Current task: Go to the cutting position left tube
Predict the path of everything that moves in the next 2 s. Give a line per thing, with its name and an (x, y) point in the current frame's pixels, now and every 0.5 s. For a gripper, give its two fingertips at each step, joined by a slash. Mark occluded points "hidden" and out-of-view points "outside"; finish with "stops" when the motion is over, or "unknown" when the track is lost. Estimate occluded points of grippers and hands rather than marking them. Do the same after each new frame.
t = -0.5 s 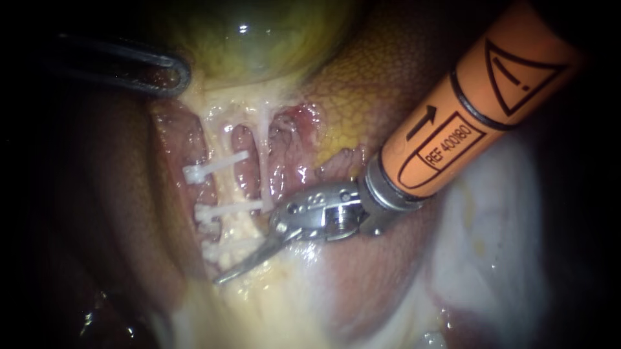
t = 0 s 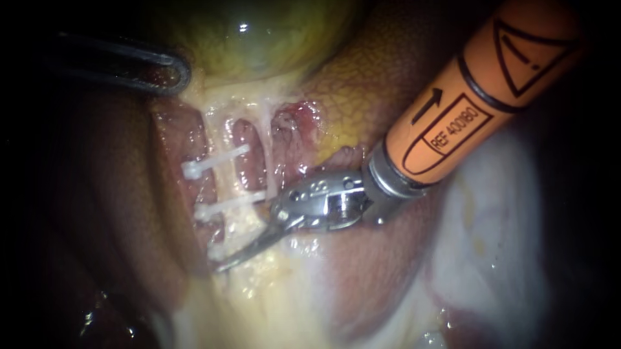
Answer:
right gripper: (214, 270)/(213, 233) (213, 224)/(216, 176) (201, 219)/(199, 171) (202, 230)/(172, 180) (185, 226)/(151, 177)

